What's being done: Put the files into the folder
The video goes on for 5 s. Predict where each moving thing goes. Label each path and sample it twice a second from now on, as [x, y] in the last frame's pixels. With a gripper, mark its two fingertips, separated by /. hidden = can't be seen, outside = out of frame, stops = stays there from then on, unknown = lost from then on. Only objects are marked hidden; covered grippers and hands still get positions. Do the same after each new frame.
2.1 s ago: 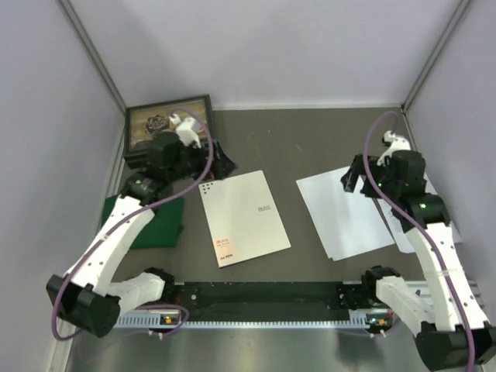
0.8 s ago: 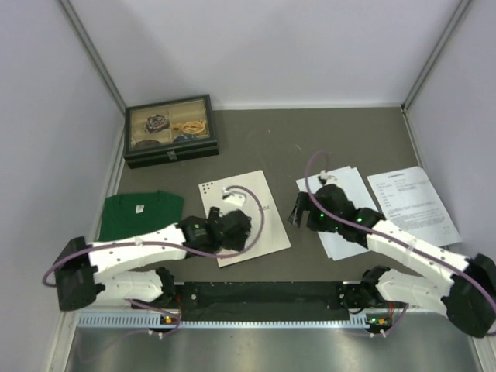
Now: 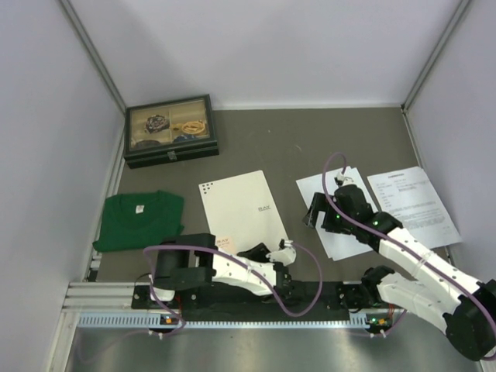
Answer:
cream folder with black interior: [245, 219] [243, 212] [241, 206] [241, 206] [241, 206] [244, 207] [248, 207] [251, 207] [249, 204] [248, 198] [245, 192]
robot's left gripper: [239, 253]/[249, 263] [239, 248]/[243, 252] [241, 241]/[241, 241] [226, 225]/[237, 227] [192, 219]/[212, 210] [215, 234]/[225, 228] [235, 245]/[246, 240] [239, 246]/[251, 241] [241, 246]/[252, 241] [242, 246]/[253, 241] [232, 222]/[250, 217]
robot's right gripper: [304, 219]/[329, 224] [303, 221]/[328, 226] [298, 220]/[320, 226] [280, 216]/[300, 221] [258, 205]/[279, 206] [259, 228]/[279, 233] [274, 236]/[290, 245] [270, 238]/[274, 243] [262, 234]/[265, 239] [263, 231]/[263, 231] [258, 225]/[258, 225]

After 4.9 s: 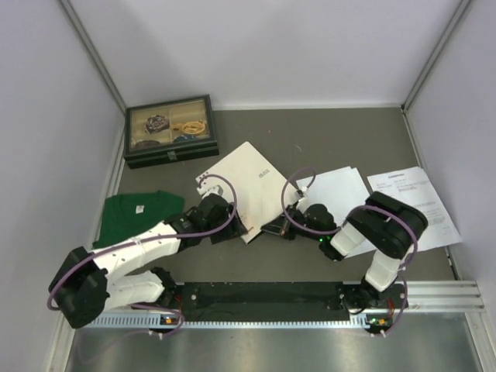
cream folder with black interior: [246, 193] [241, 188] [239, 190] [238, 197] [235, 211] [246, 219] [250, 215] [239, 217] stops
robot's left gripper: [231, 236]/[247, 231] [228, 176]/[247, 164] [228, 164]/[249, 148] [236, 160]/[241, 158] [213, 176]/[213, 176] [212, 187]/[212, 187] [188, 190]/[191, 189] [163, 181]/[188, 174] [195, 183]/[210, 179] [233, 188]/[242, 184] [237, 194]/[249, 188]
robot's right gripper: [261, 226]/[261, 226] [257, 224]/[257, 224] [255, 224]/[255, 224] [254, 225]/[254, 225] [258, 229]/[278, 215] [250, 222]/[271, 216] [237, 227]/[250, 224] [209, 233]/[219, 229] [214, 235]/[223, 234] [250, 232]/[260, 233] [257, 233]/[265, 234]

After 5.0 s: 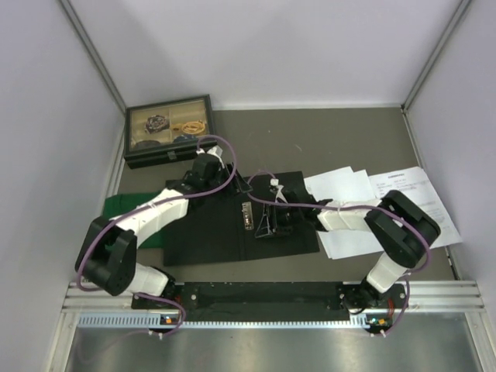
cream folder with black interior: [240, 218] [241, 219] [241, 219] [241, 219] [241, 219] [241, 219] [239, 219] [239, 218] [237, 218] [231, 218] [229, 216]
robot's left gripper: [237, 194]/[249, 188] [223, 185]/[242, 179] [220, 171]/[237, 164] [219, 190]/[230, 184] [232, 201]/[240, 198] [237, 203]/[244, 200] [241, 201]/[241, 201] [241, 201]/[241, 201] [233, 203]/[243, 200] [228, 218]/[228, 218] [228, 217]/[228, 217]
robot's right gripper: [257, 233]/[265, 234] [253, 230]/[268, 227] [254, 230]/[271, 227] [265, 217]/[272, 220] [255, 220]/[262, 223] [248, 226]/[252, 228] [245, 226]/[247, 226] [245, 224]/[245, 224] [243, 225]/[243, 225] [240, 225]/[240, 225] [239, 224]/[239, 224]

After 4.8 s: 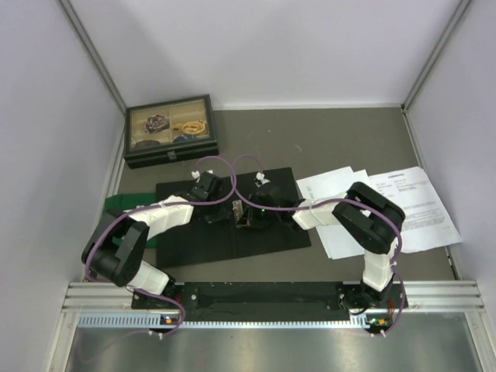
robot's left gripper: [228, 217]/[228, 217] [228, 217]/[228, 217] [228, 217]/[228, 217] [228, 217]/[228, 217] [228, 217]/[228, 217] [229, 217]/[229, 217] [229, 217]/[229, 217] [227, 223]/[227, 223] [222, 227]/[222, 227] [215, 217]/[215, 217] [221, 228]/[221, 228]
robot's right gripper: [240, 224]/[240, 224] [237, 223]/[237, 223] [240, 225]/[240, 225] [238, 223]/[238, 223] [240, 223]/[240, 223] [241, 224]/[241, 224] [241, 221]/[241, 221] [235, 217]/[242, 219] [226, 226]/[234, 229] [211, 196]/[223, 198] [232, 187]/[249, 187]

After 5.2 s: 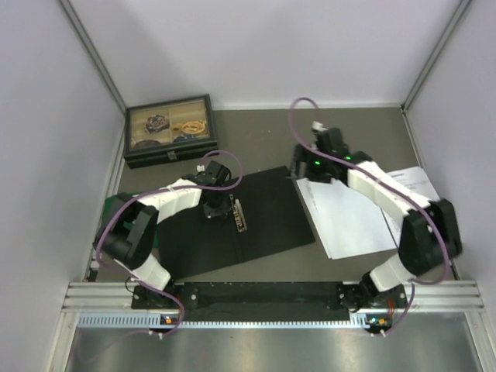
blank white paper: [349, 213] [349, 213] [349, 213] [345, 212] [344, 213] [344, 213] [344, 213] [340, 211] [308, 205] [268, 207] [265, 220]
robot's left gripper: [224, 216]/[224, 216] [242, 189]/[253, 188] [326, 203]/[329, 203] [325, 199]/[326, 199] [325, 199]/[326, 199] [325, 200]/[326, 200] [325, 199]/[327, 199] [316, 198]/[322, 198] [239, 181]/[250, 181] [207, 199]/[220, 197] [213, 205]/[224, 204]
robot's right gripper: [288, 176]/[310, 179] [359, 180]/[380, 193] [361, 181]/[378, 189] [357, 183]/[373, 192] [354, 181]/[369, 190] [360, 186]/[377, 195] [369, 193]/[369, 193] [364, 181]/[364, 181] [294, 183]/[294, 183] [270, 184]/[270, 184] [292, 189]/[292, 189]

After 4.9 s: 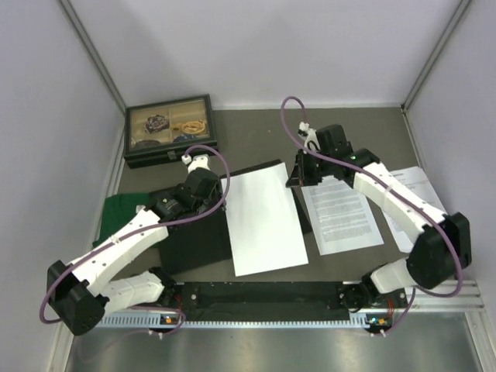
blank white paper: [262, 219] [273, 223] [274, 222] [270, 213] [267, 207] stops
robot's left gripper: [213, 204]/[225, 202] [212, 206]/[223, 204] [213, 208]/[225, 206] [215, 212]/[229, 210] [216, 212]/[231, 210] [216, 212]/[232, 210] [217, 212]/[232, 210] [226, 211]/[242, 209] [310, 198]/[318, 198] [322, 200]/[328, 200] [321, 200]/[326, 199]
robot's right gripper: [287, 185]/[287, 185] [296, 194]/[296, 194] [297, 194]/[297, 194] [289, 186]/[289, 186] [283, 178]/[283, 178] [282, 178]/[282, 178] [280, 173]/[280, 173] [275, 175]/[289, 174] [354, 175]/[374, 183] [354, 192]/[374, 199] [347, 189]/[367, 197]

